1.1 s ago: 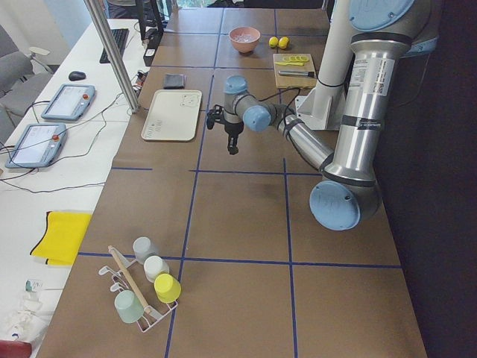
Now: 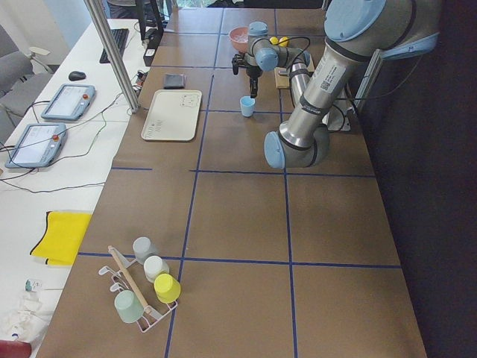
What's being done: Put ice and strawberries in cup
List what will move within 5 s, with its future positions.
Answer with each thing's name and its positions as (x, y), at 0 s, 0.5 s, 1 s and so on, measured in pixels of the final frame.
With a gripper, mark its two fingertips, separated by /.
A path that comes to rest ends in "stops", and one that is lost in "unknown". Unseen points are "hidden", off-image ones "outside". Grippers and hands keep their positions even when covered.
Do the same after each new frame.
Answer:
black robot gripper: (253, 98)/(254, 96) (251, 99)/(252, 98) (249, 101)/(249, 100) (247, 103)/(247, 101) (232, 115)/(233, 113) (217, 128)/(219, 126) (202, 167)/(207, 166) (188, 206)/(195, 205) (190, 236)/(197, 236) (207, 260)/(210, 258) (218, 276)/(219, 273)

